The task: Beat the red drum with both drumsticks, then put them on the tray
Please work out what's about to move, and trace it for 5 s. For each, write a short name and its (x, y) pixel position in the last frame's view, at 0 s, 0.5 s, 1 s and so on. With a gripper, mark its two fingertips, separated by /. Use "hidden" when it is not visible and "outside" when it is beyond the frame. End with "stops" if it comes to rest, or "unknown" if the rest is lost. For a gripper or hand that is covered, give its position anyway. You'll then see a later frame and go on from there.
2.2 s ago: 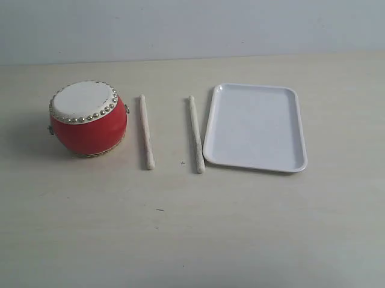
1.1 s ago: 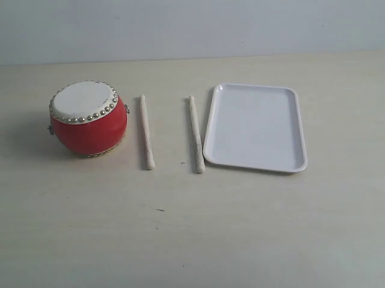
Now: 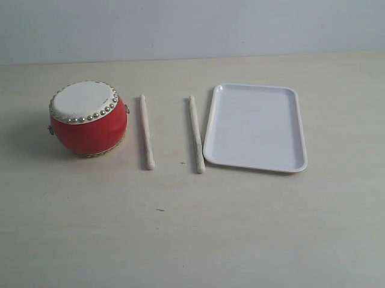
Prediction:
white wooden drumstick: (197, 134) (197, 134) (197, 134) (197, 134) (197, 134) (197, 134) (197, 134) (197, 134) (196, 135) (194, 135) (188, 125)
robot's right gripper: outside outside outside outside (334, 46)/(376, 38) (203, 100)/(234, 91) (183, 126)/(210, 119) (173, 126)/(199, 121) (178, 138)/(201, 132) (180, 141)/(202, 136) (187, 139)/(195, 138)

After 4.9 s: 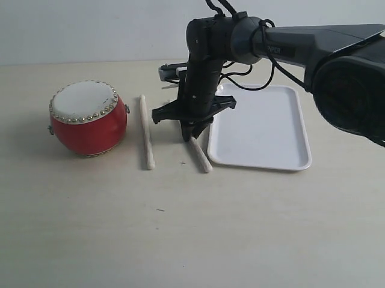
white wooden drumstick: (189, 134) (183, 88) (110, 78) (96, 72) (85, 67) (85, 65) (85, 62) (86, 59) (71, 66) (56, 76) (58, 79)
robot's left gripper: outside outside outside outside outside outside (30, 72)/(30, 72) (79, 109)/(97, 120) (89, 113)/(102, 113) (93, 113)/(98, 113) (96, 118)/(99, 119)
robot's right gripper: (187, 140)/(194, 138) (179, 92)/(187, 91) (108, 88)/(115, 86) (88, 91)/(92, 89) (78, 75)/(82, 73) (77, 72)/(81, 70) (75, 65)/(79, 64) (75, 63)/(80, 62) (55, 72)/(60, 71) (47, 82)/(53, 82) (43, 82)/(55, 81)

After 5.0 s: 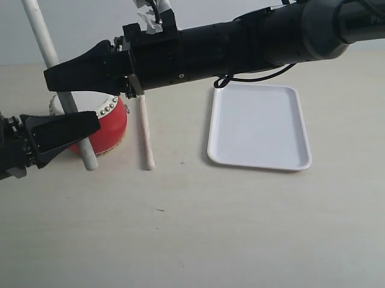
white wooden drumstick: (58, 79) (34, 84) (0, 99) hidden hidden hidden hidden hidden hidden (17, 112) (12, 97)
white wooden drumstick: (147, 132) (147, 132) (147, 132) (147, 132) (147, 132) (147, 122) (157, 80) (154, 54) (149, 45) (145, 78) (138, 95)
robot's left gripper: (96, 118)/(99, 119) (69, 127)/(74, 127) (10, 127)/(19, 126) outside/(0, 122) outside/(0, 123) outside/(1, 123) outside/(1, 123) outside outside outside outside
robot's right gripper: (43, 82)/(55, 81) (117, 48)/(147, 51) (141, 103)/(175, 94) (136, 145)/(167, 132) (139, 155)/(167, 146) (152, 152)/(160, 150) (163, 117)/(172, 114) (164, 47)/(173, 41) (175, 70)/(182, 62) (174, 111)/(181, 104) (162, 122)/(170, 116)

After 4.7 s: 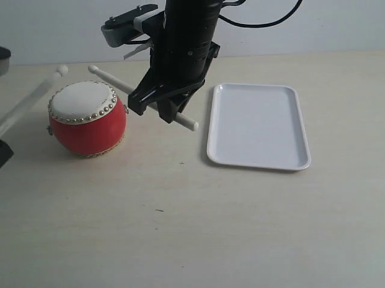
white wooden drumstick: (17, 112) (9, 87) (25, 158) (0, 45) (26, 123) hidden (38, 160) hidden hidden (31, 101) (3, 37)
white wooden drumstick: (143, 98) (135, 92) (133, 92) (143, 137) (141, 58) (139, 127) (134, 65) (133, 107) (131, 137) (122, 97) (129, 92)
robot's left gripper: outside outside outside outside outside/(9, 194) outside (6, 191)/(16, 196) (4, 170)/(14, 174) outside (9, 172)/(19, 176) outside
robot's right gripper: (165, 121)/(172, 114) (157, 118)/(165, 112) (154, 118)/(162, 112) (162, 166)/(169, 160) (149, 71)/(158, 66) (152, 172)/(160, 167) (139, 102)/(148, 97) (143, 109)/(153, 103) (128, 147)/(136, 143) (136, 124)/(145, 119) (148, 161)/(155, 157)

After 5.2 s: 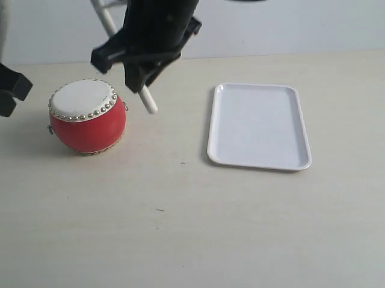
white wooden drumstick: (1, 33) (58, 51) (65, 36) (68, 25) (72, 26) (73, 27) (74, 27) (74, 28) (74, 29) (92, 35) (106, 43)
white wooden drumstick: (123, 53) (229, 32) (282, 55) (288, 68) (276, 66) (274, 88) (280, 109) (282, 111) (278, 128) (282, 127) (282, 127)
robot's left gripper: outside/(10, 110) (81, 94)/(90, 96) (93, 79)/(101, 81) (94, 56)/(103, 59) (98, 64)/(107, 67) (98, 64)/(107, 66) (99, 65)/(108, 68) (99, 66)/(108, 68) (100, 67)/(108, 69) (107, 66)/(115, 69) (135, 82)/(140, 84)
robot's right gripper: (132, 96)/(141, 91) (227, 61)/(236, 54) (291, 94)/(299, 92) (289, 109)/(297, 108) (270, 86)/(279, 86) (269, 123)/(277, 124) (279, 138)/(288, 138) (282, 140)/(290, 140) (277, 142)/(297, 143) (266, 91)/(289, 90) (197, 45)/(209, 49)

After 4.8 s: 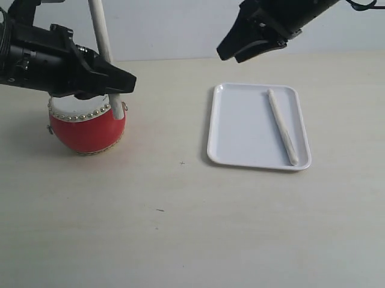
white wooden drumstick: (103, 42) (110, 44) (113, 50) (119, 55) (124, 58) (128, 60) (132, 59) (152, 63) (193, 86) (234, 108) (255, 119)
robot's left gripper: (130, 83)/(137, 86) (150, 78)/(152, 79) (153, 93)/(154, 94) (155, 96)/(157, 97) (165, 102)/(167, 103) (168, 103)/(170, 105) (169, 101)/(172, 103) (139, 91)/(149, 87) (123, 91)/(124, 91) (115, 85)/(115, 85) (115, 85)/(115, 85)
robot's right gripper: (217, 55)/(233, 58) (187, 33)/(196, 38) (133, 44)/(143, 44) (103, 45)/(114, 42) (104, 47)/(116, 46) (95, 63)/(105, 61) (98, 58)/(102, 58) (157, 32)/(163, 34) (238, 93)/(245, 95) (241, 120)/(247, 122) (249, 123)/(256, 124)

